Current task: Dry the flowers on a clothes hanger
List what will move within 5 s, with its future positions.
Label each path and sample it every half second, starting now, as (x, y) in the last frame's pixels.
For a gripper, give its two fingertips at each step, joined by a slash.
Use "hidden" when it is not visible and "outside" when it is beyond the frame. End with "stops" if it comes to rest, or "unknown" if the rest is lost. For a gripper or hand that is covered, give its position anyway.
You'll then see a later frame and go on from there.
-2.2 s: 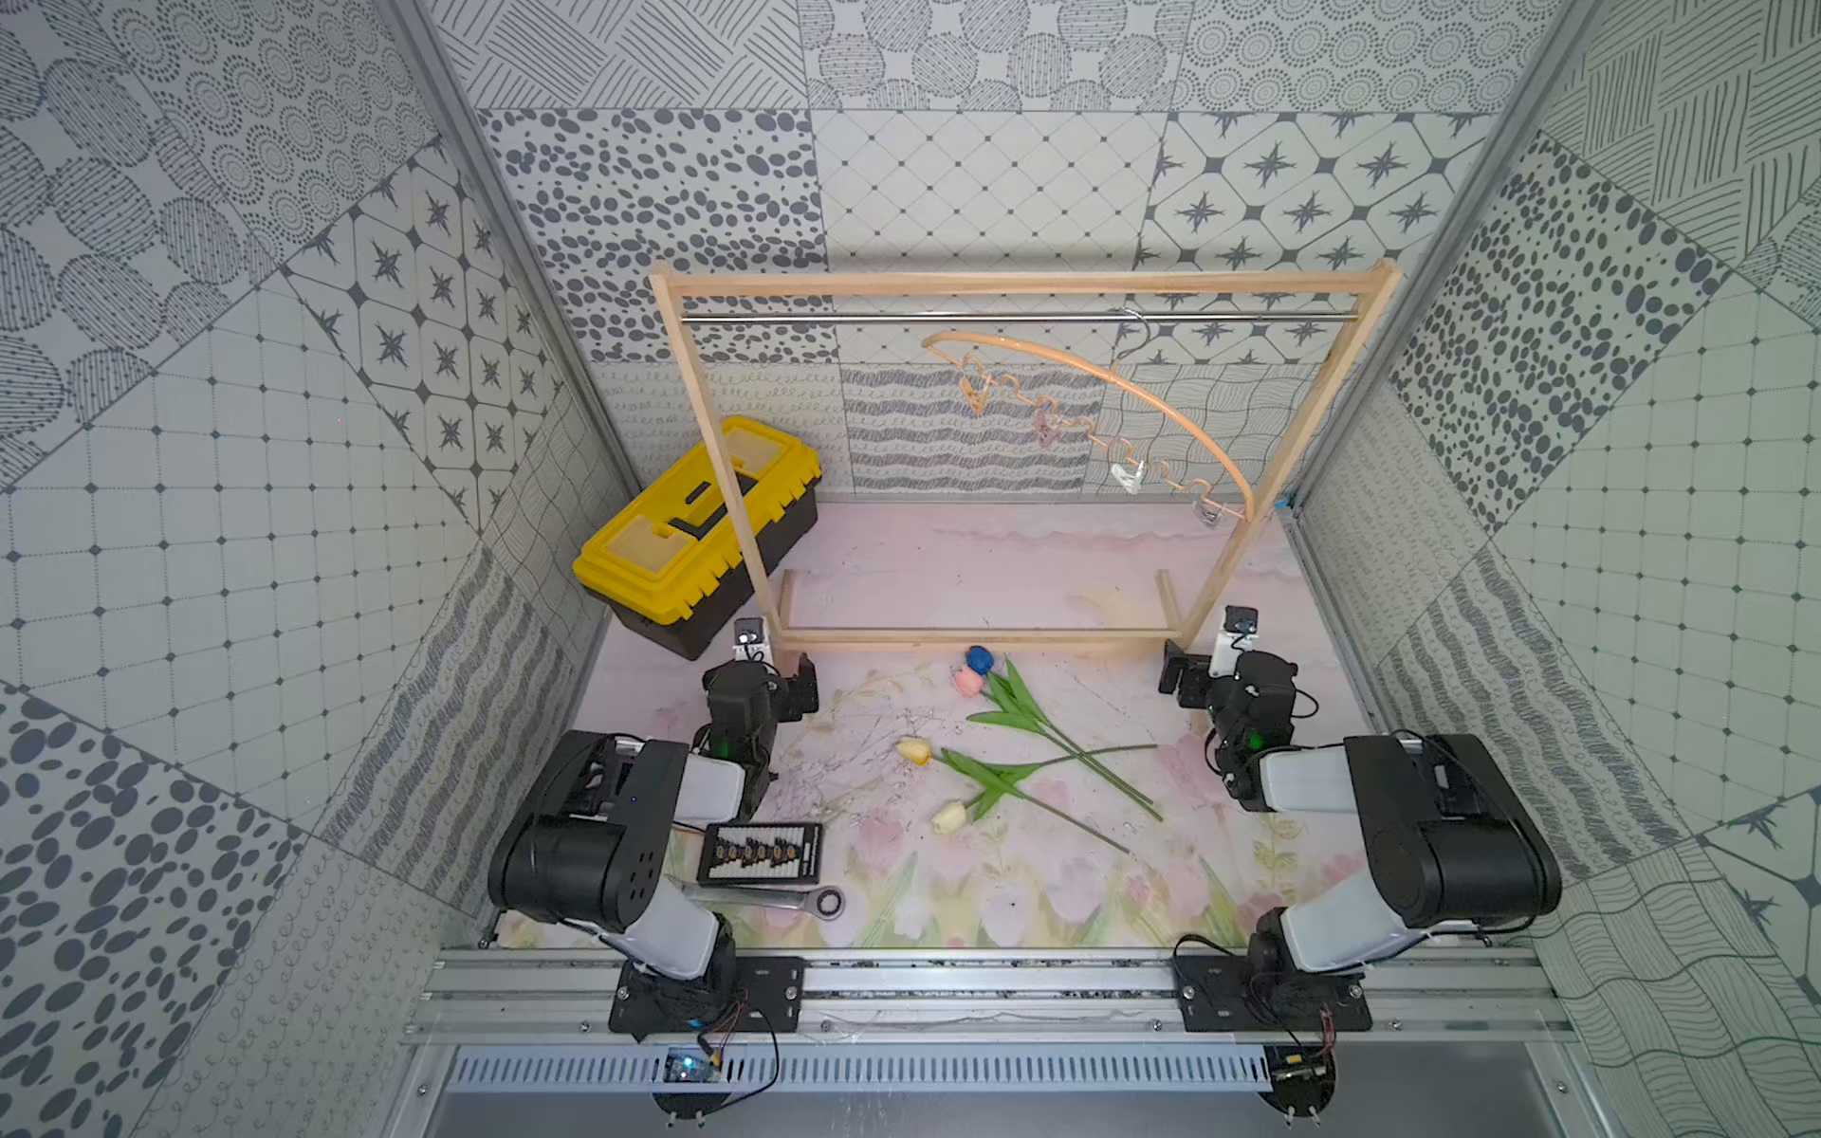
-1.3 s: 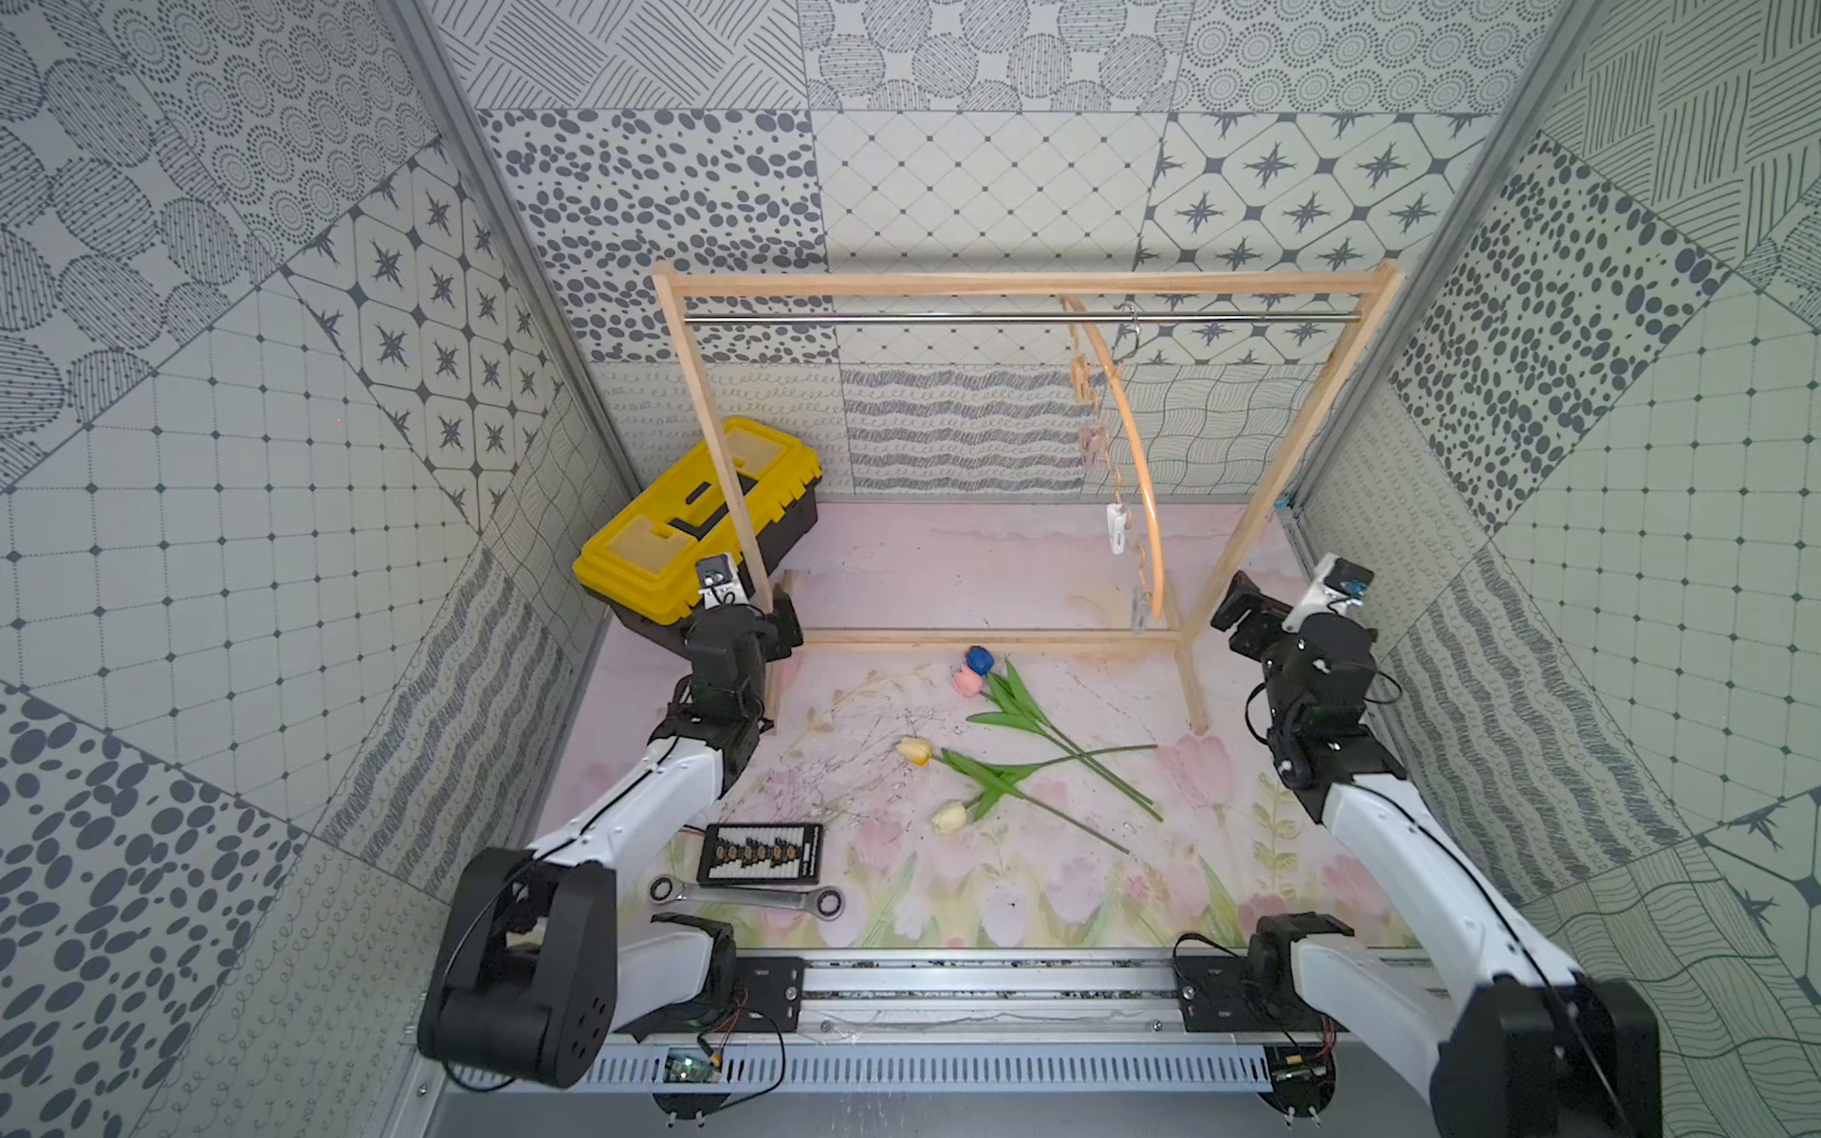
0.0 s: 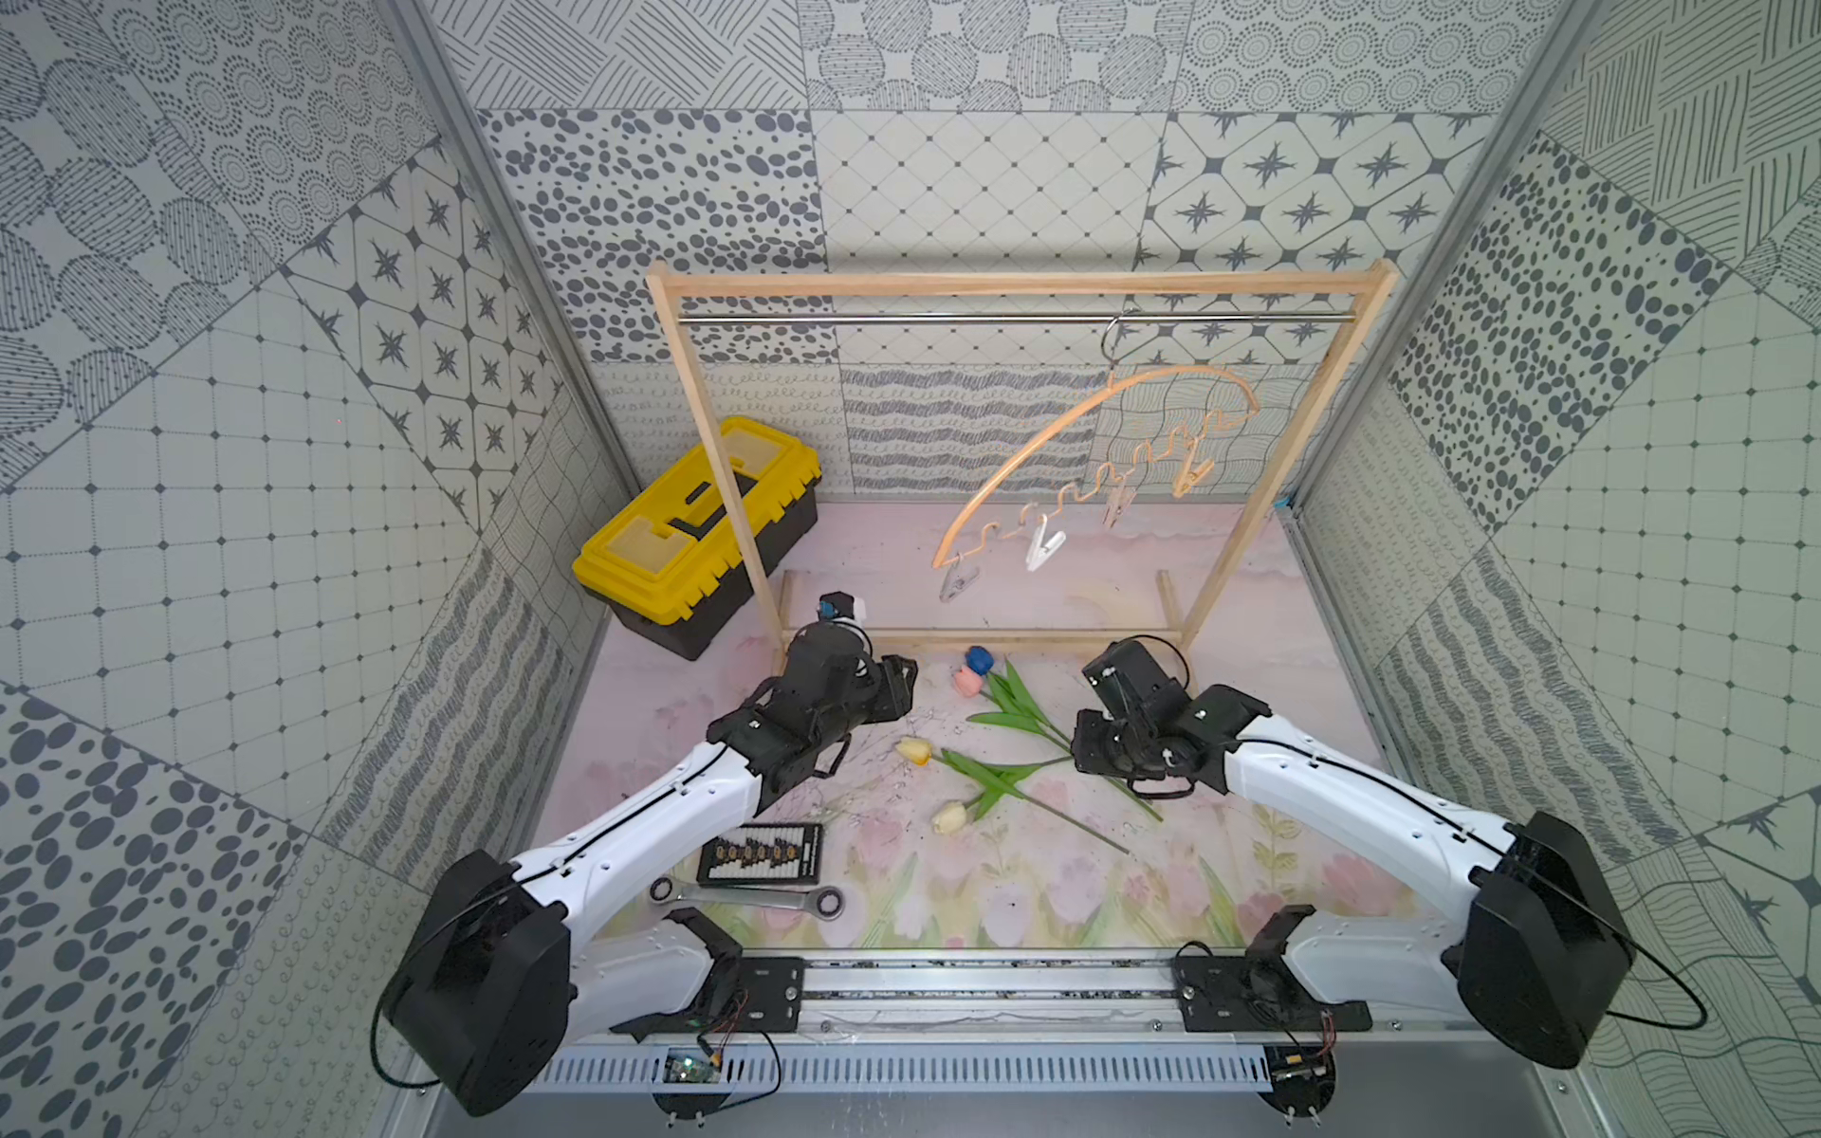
yellow tulip: (1002, 765) (1002, 765) (1002, 765) (999, 774) (984, 777) (978, 753) (976, 757) (977, 802) stops
orange clothes hanger with pegs: (1093, 455) (1105, 480) (1130, 484) (1104, 461) (1121, 467) (1122, 465) (1105, 468) stops
robot's left gripper: (878, 670)/(914, 665) (866, 709)/(902, 700) (860, 711)/(898, 701) (861, 713)/(898, 705) (863, 703)/(902, 696) (859, 675)/(903, 668) (938, 673)/(966, 661) (977, 664)/(987, 653) (963, 662)/(966, 647) (995, 675)/(995, 675) (988, 671)/(988, 670)
robot's right gripper: (1074, 747)/(1098, 751) (1055, 787)/(1088, 817) (1024, 784)/(1041, 818) (1027, 786)/(1032, 802) (1012, 768)/(1014, 773) (1016, 712)/(1018, 715) (974, 698)/(976, 698) (964, 745)/(965, 744) (973, 742)/(974, 741) (969, 741)/(971, 739) (970, 720)/(977, 718)

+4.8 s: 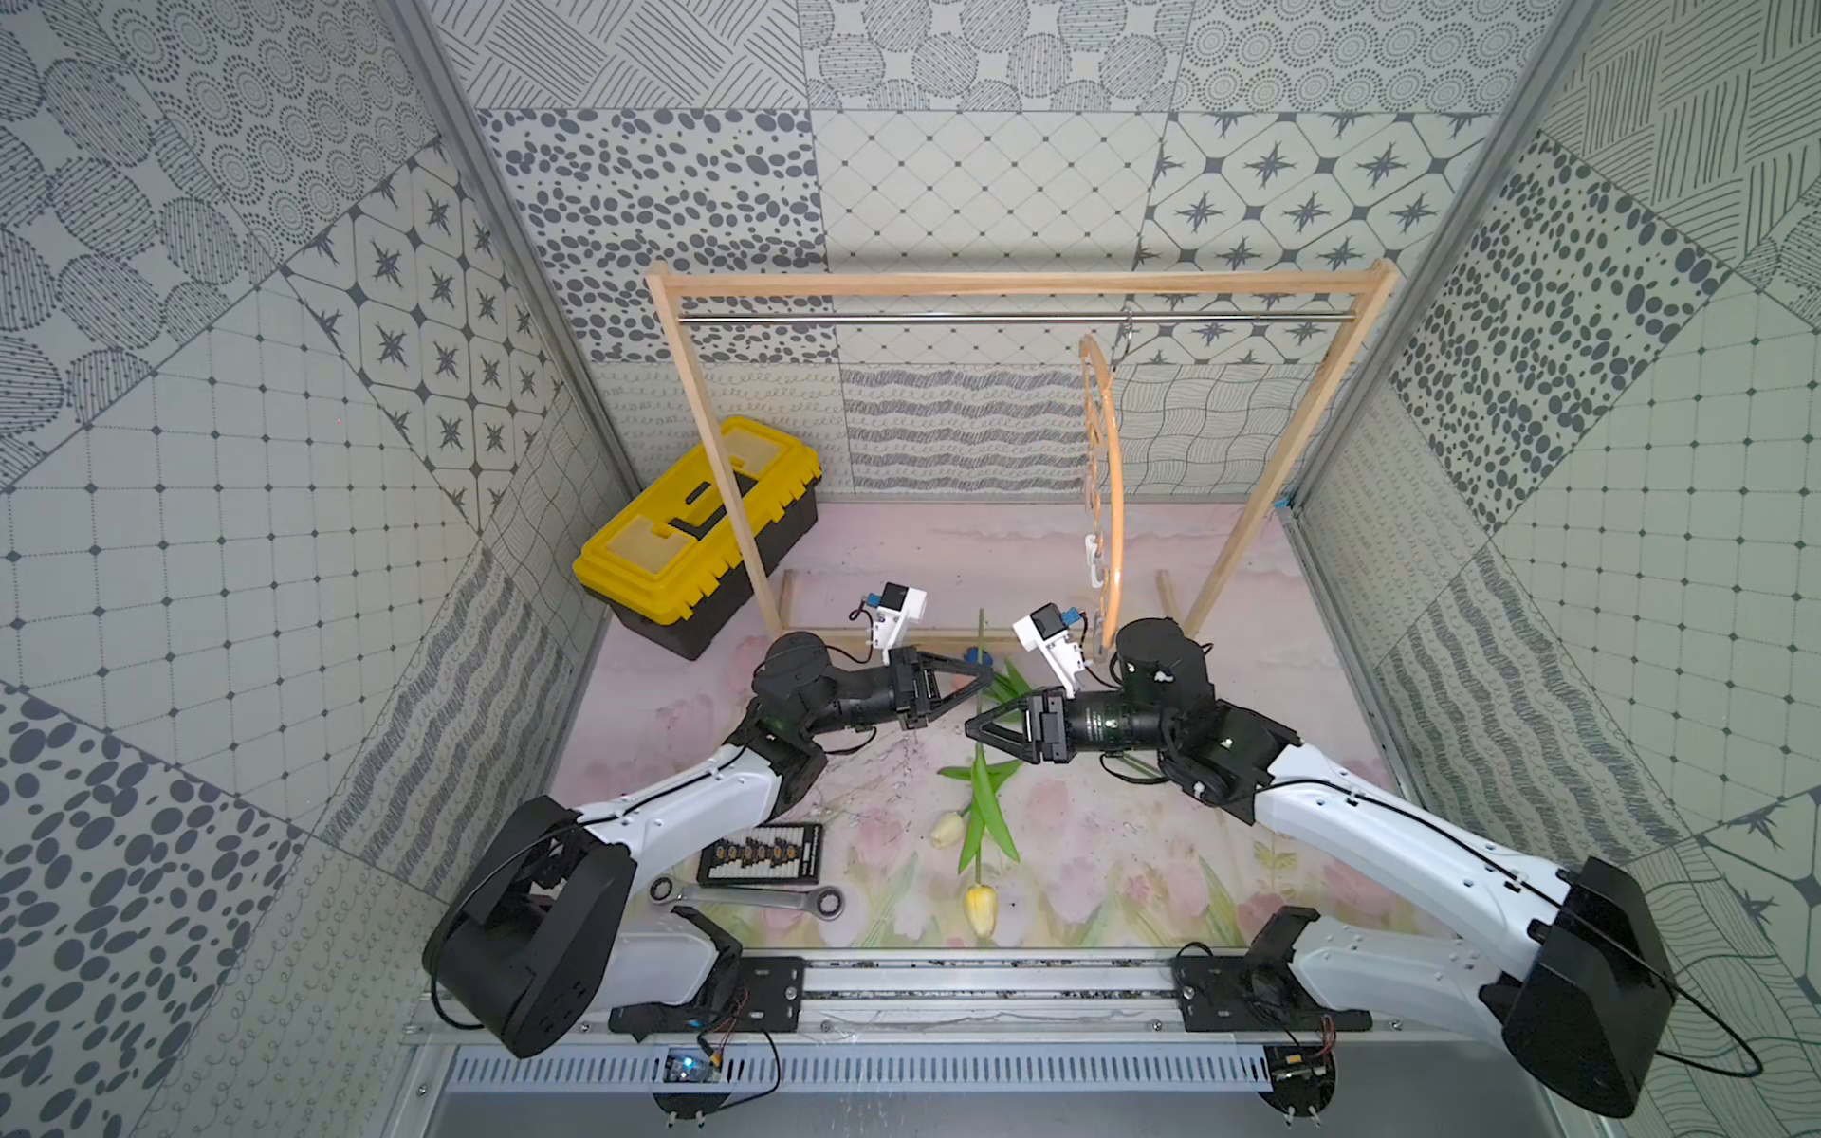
yellow tulip: (984, 799) (987, 782) (1025, 795) (1063, 807) (1101, 819) (1103, 819) (1110, 812) (1124, 792) (1127, 781) stops
orange clothes hanger with pegs: (1104, 475) (1101, 472) (1102, 463) (1103, 453) (1104, 444) (1086, 454) (1072, 463) (1063, 468) (1075, 466) (1091, 461) (1100, 463)
robot's left gripper: (990, 676)/(991, 675) (985, 664)/(985, 663) (977, 627)/(988, 616) (1002, 507)/(1033, 504) (999, 455)/(1044, 462) (972, 450)/(1017, 464) (957, 448)/(1004, 470) (953, 455)/(1001, 487) (964, 450)/(975, 454) (951, 436)/(1000, 456) (973, 437)/(1008, 454)
robot's right gripper: (968, 728)/(980, 723) (972, 715)/(974, 714) (999, 744)/(1000, 743) (1093, 750)/(1096, 751) (1095, 748)/(1098, 748) (1097, 751)/(1100, 752) (1109, 751)/(1112, 752) (1125, 722)/(1128, 723) (1120, 722)/(1123, 723) (1125, 704)/(1129, 705) (1125, 701)/(1128, 702)

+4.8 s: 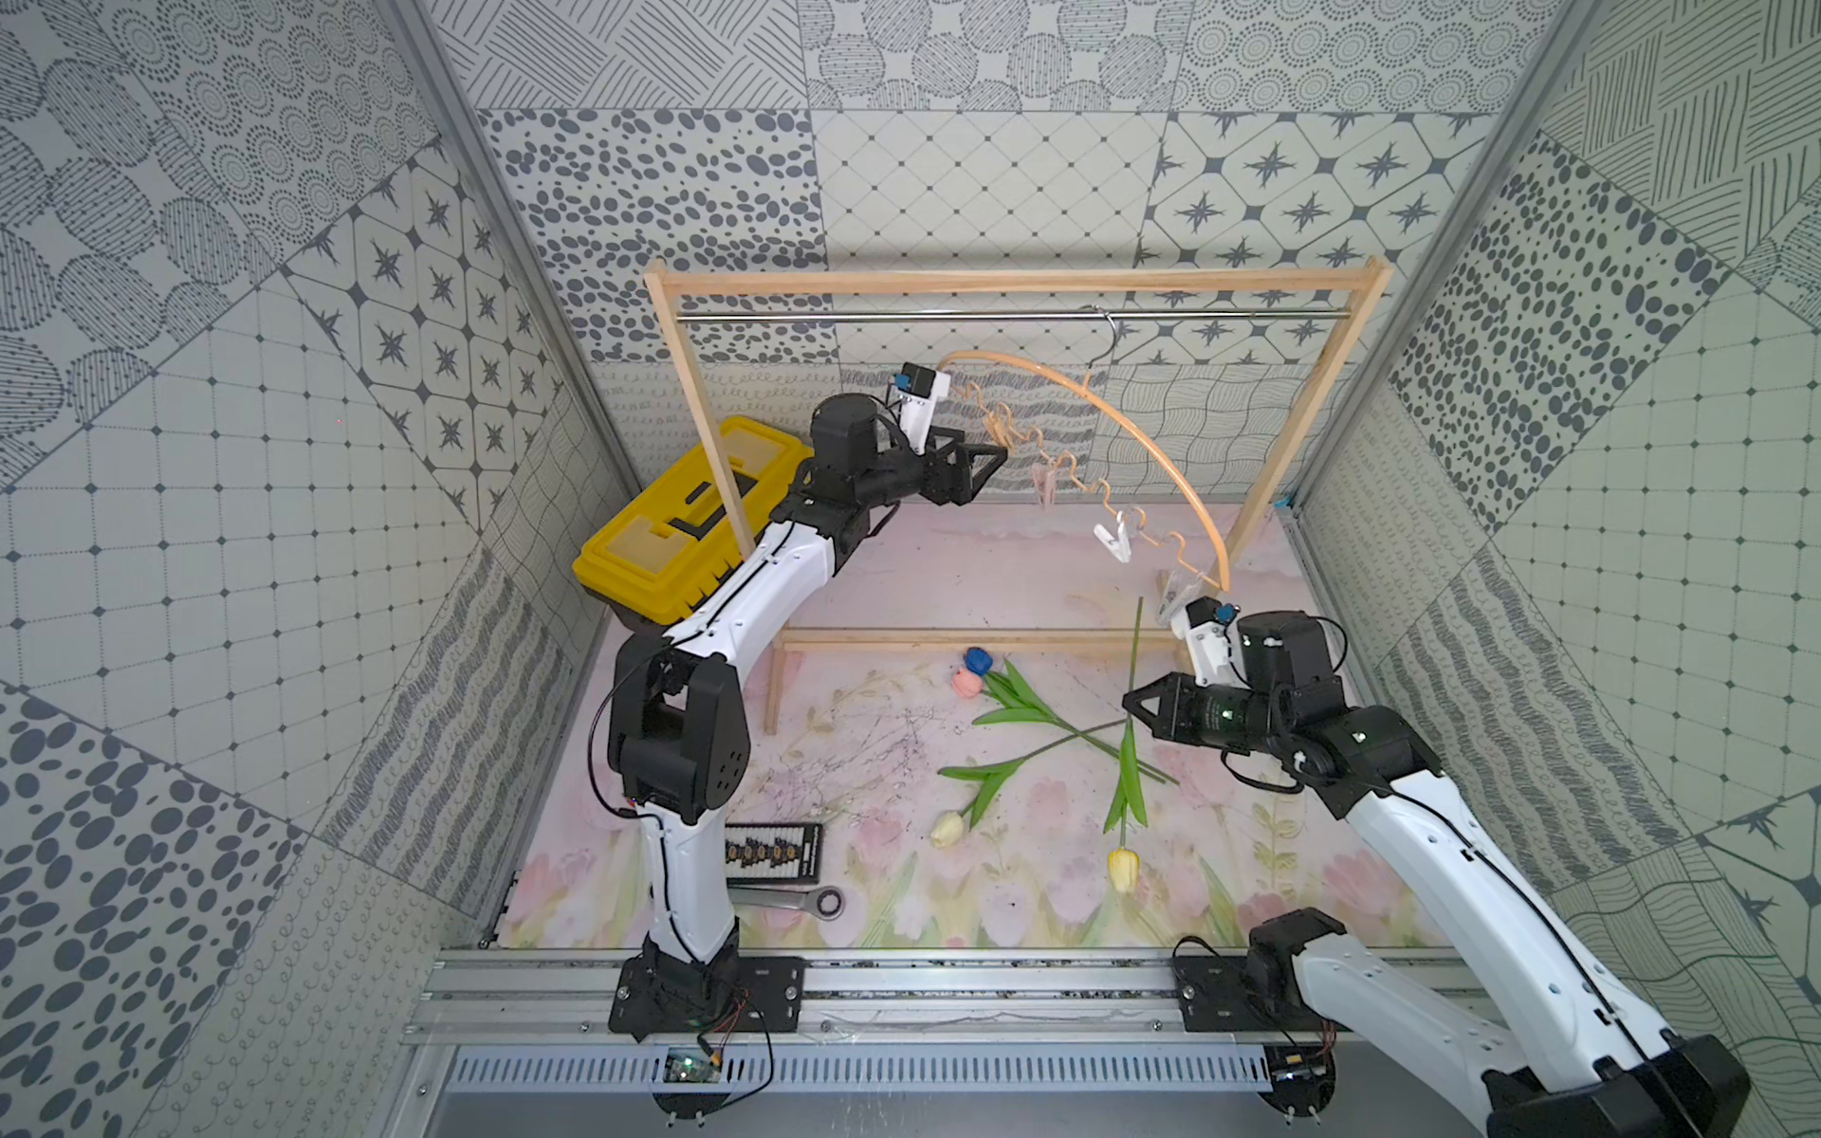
yellow tulip: (1127, 768) (1131, 774) (1146, 729) (1142, 631) (1125, 565) (1118, 544) (1127, 518) (1102, 520) (1086, 512) (1071, 515) (1063, 529)
orange clothes hanger with pegs: (1101, 458) (1097, 470) (1077, 476) (1060, 481) (1047, 467) (1054, 478) (1073, 478) stops
robot's left gripper: (967, 437)/(1006, 455) (972, 433)/(1018, 455) (986, 418)/(1027, 438) (996, 421)/(1035, 442) (1004, 423)/(1042, 445) (1012, 428)/(1049, 451) (1021, 425)/(1059, 451) (1033, 425)/(1069, 453) (1032, 423)/(1069, 452) (1032, 416)/(1063, 438) (1039, 421)/(1052, 430)
robot's right gripper: (1125, 701)/(1128, 702) (1126, 706)/(1129, 706) (1151, 701)/(1155, 702) (1135, 567)/(1139, 568) (1116, 500)/(1120, 500) (1101, 490)/(1104, 489) (1118, 465)/(1122, 465) (1089, 453)/(1092, 453) (1067, 464)/(1070, 464) (1061, 466)/(1064, 466) (1043, 475)/(1046, 475)

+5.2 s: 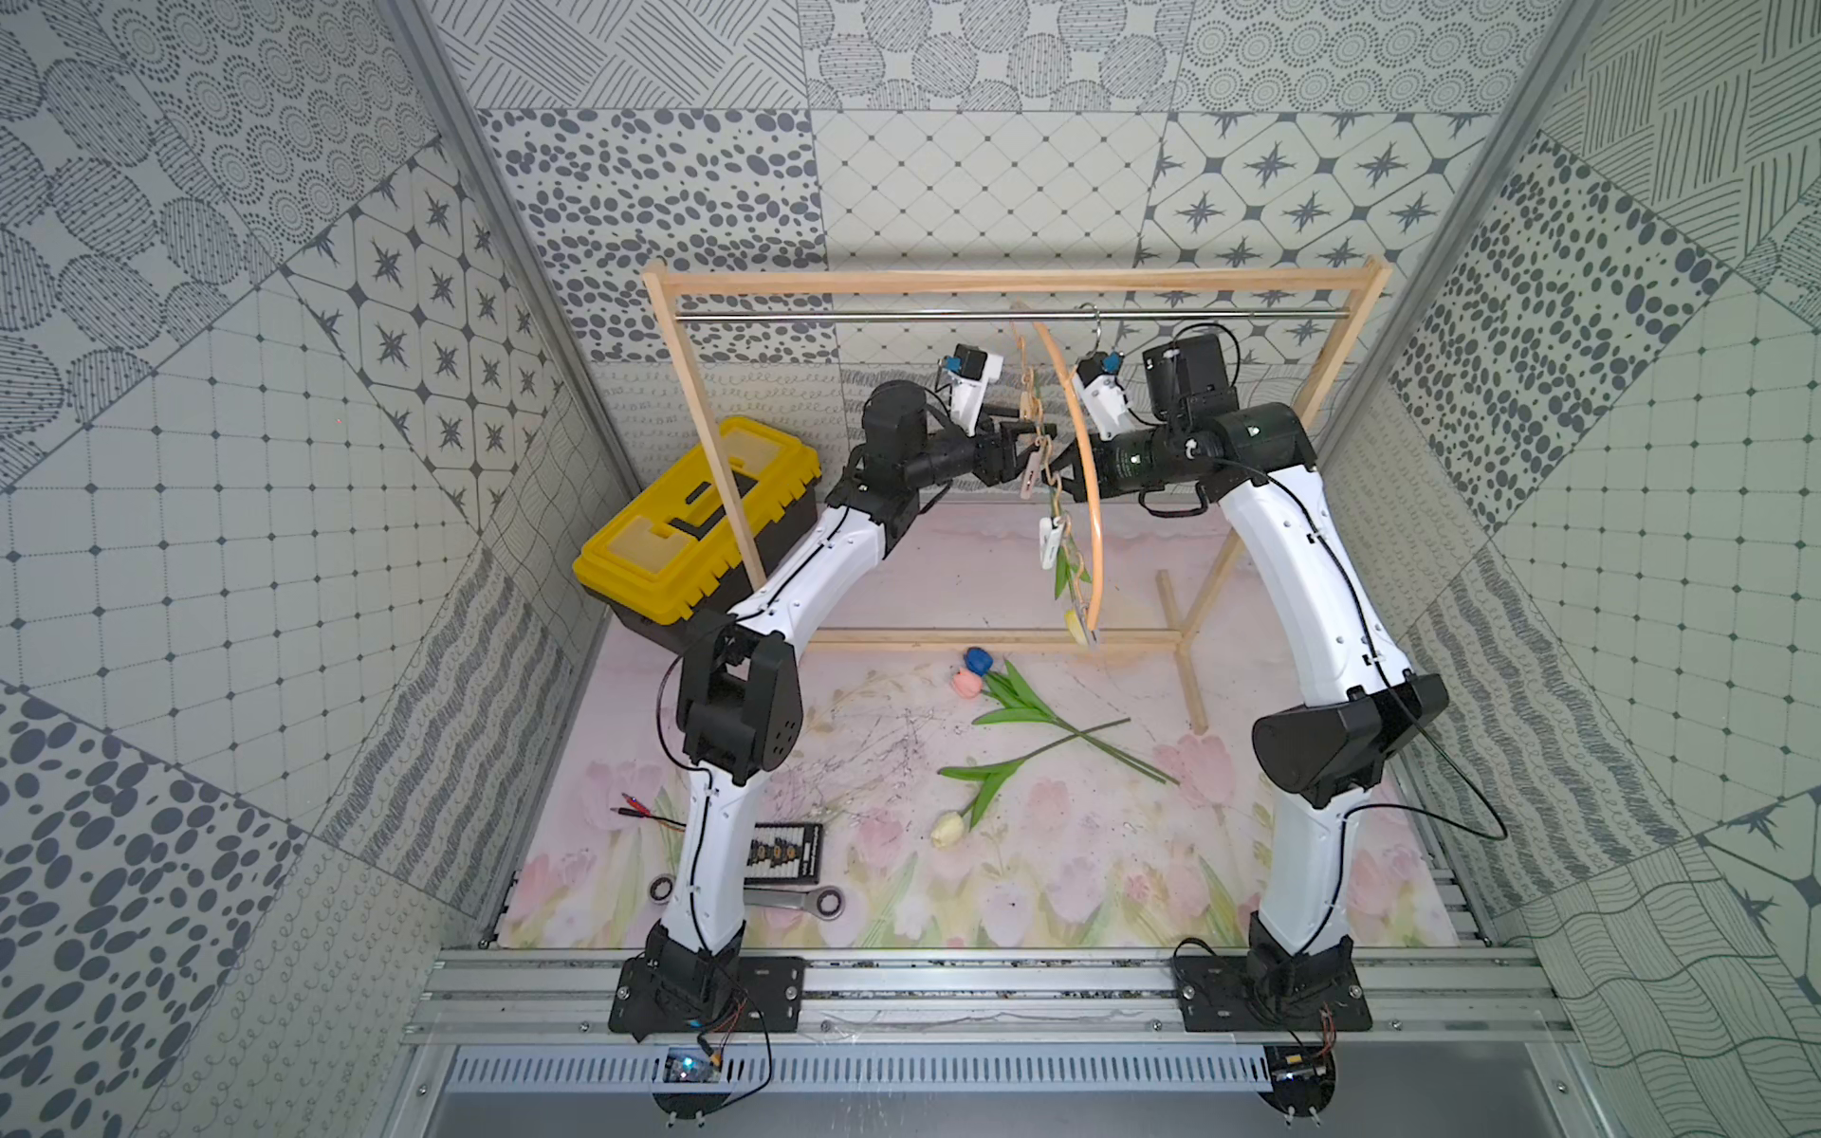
yellow tulip: (1061, 535) (1059, 535) (1059, 535) (1055, 535) (1051, 535) (1047, 539) (1050, 555) (1015, 563) (999, 557) stops
robot's left gripper: (1032, 417)/(1055, 431) (1023, 401)/(1050, 416) (997, 409)/(1029, 424) (989, 405)/(1014, 421) (992, 409)/(1012, 422) (997, 415)/(1009, 424) (999, 426)/(1006, 430) stops
robot's right gripper: (1042, 476)/(1046, 476) (1042, 475)/(1045, 475) (1038, 478)/(1041, 477) (1033, 480)/(1036, 479) (1027, 483)/(1030, 482) (1020, 487)/(1023, 486) (1045, 505)/(1048, 504) (1010, 510)/(1012, 511) (994, 505)/(996, 506) stops

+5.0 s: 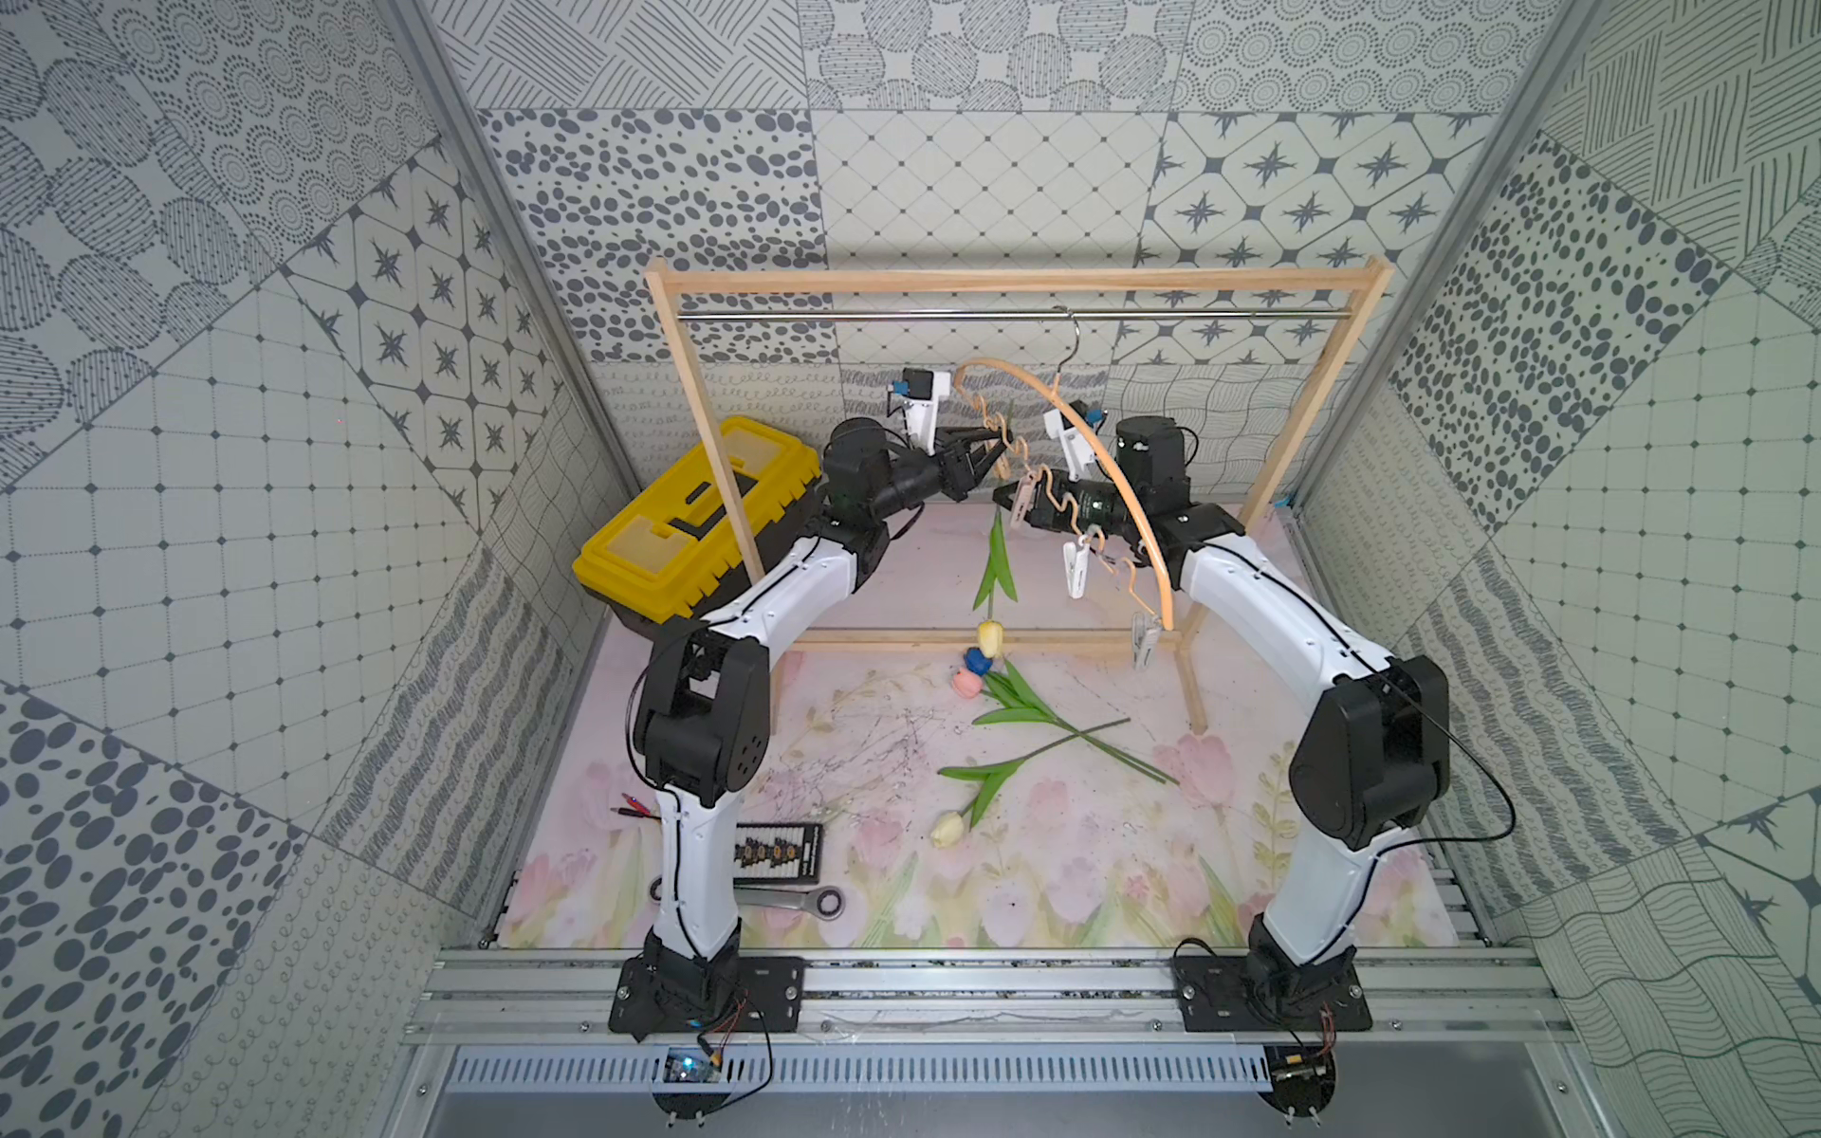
yellow tulip: (999, 549) (996, 544) (993, 519) (992, 469) (1001, 478) (1009, 488) (1021, 506) (1032, 487) (1044, 484) (1059, 486) (1067, 501)
pink tulip: (1039, 720) (1039, 720) (1039, 720) (1039, 720) (1039, 720) (1039, 720) (1038, 723) (1034, 738) (1039, 749) (1059, 760) (1075, 768)
orange clothes hanger with pegs: (1078, 486) (1078, 481) (1084, 480) (1076, 471) (1067, 479) (1057, 486) (1059, 501) (1050, 486) (1042, 481) stops
robot's left gripper: (1003, 434)/(1011, 437) (993, 436)/(1014, 443) (971, 453)/(1002, 461) (936, 531)/(971, 537) (1049, 699)/(1072, 721) (1101, 720)/(1113, 750) (1094, 735)/(1097, 756) (1096, 736)/(1096, 738) (1094, 713)/(1095, 715) (1091, 690)/(1093, 690) (1092, 694)/(1093, 694)
robot's right gripper: (993, 494)/(995, 495) (992, 489)/(994, 490) (1003, 498)/(1020, 503) (1127, 605)/(1154, 614) (1169, 718)/(1191, 728) (1178, 721)/(1199, 732) (1185, 721)/(1203, 730) (1188, 717)/(1204, 726) (1151, 719)/(1163, 727) (1101, 741)/(1118, 750) (1083, 730)/(1096, 737)

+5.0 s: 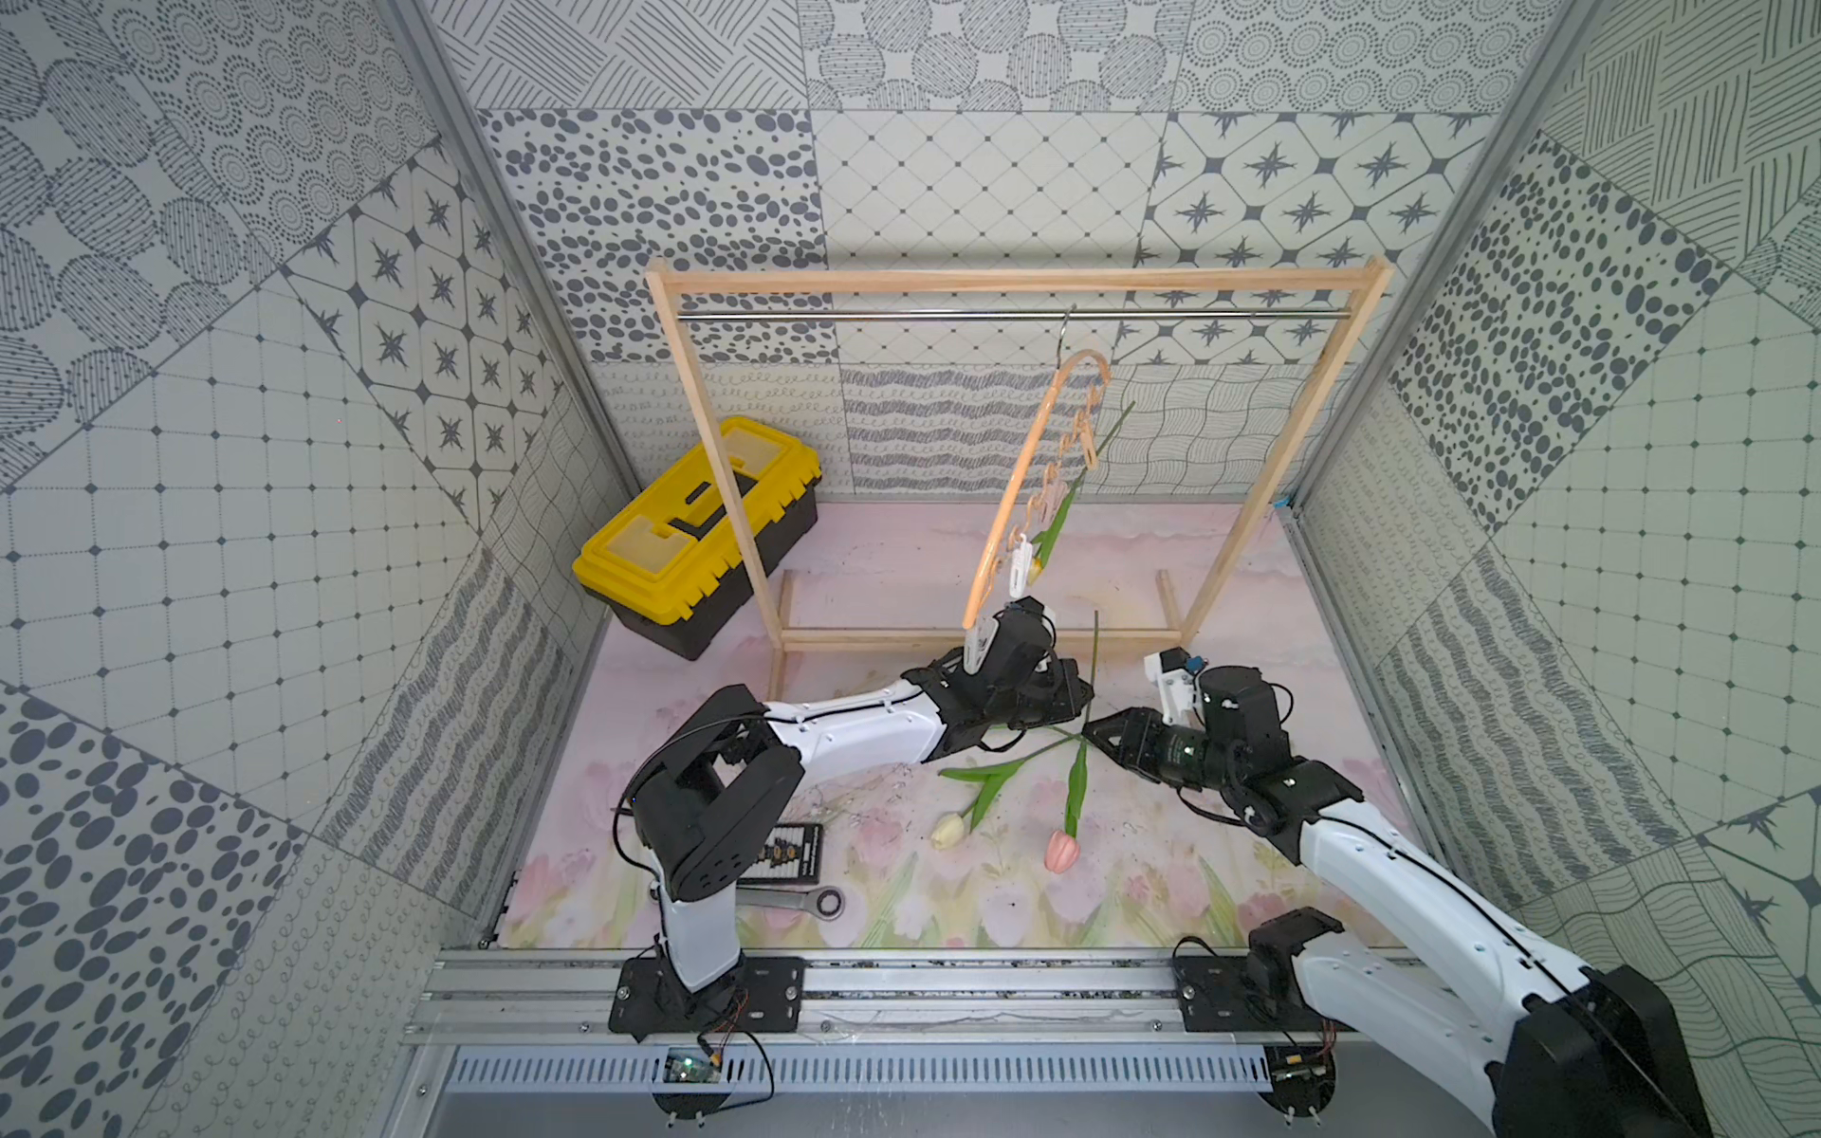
yellow tulip: (1067, 501) (1062, 498) (1075, 501) (1075, 498) (1091, 491) (1078, 486) (1061, 501) (1009, 496) (976, 520) (1004, 484) (1015, 498)
pink tulip: (1075, 768) (1088, 764) (1103, 733) (1094, 625) (1081, 573) (1081, 563) (1076, 561) (1068, 570) stops
orange clothes hanger with pegs: (1033, 484) (1025, 475) (1030, 475) (1025, 466) (1028, 462) (1021, 464) (1039, 477) (1069, 480) (1073, 481) (1056, 489) (1058, 497)
robot's left gripper: (1092, 694)/(1093, 694) (1096, 690)/(1097, 689) (1027, 720)/(1059, 713) (903, 703)/(938, 691) (873, 596)/(912, 583) (978, 496)/(1001, 495) (1025, 489)/(1032, 499) (1039, 496)/(1045, 511) stops
robot's right gripper: (1083, 730)/(1096, 737) (1085, 722)/(1087, 723) (1105, 692)/(1108, 693) (1096, 581)/(1098, 581) (1077, 531)/(1080, 531) (1075, 521)/(1077, 521) (1066, 511)/(1067, 511) (1050, 523)/(1052, 523) stops

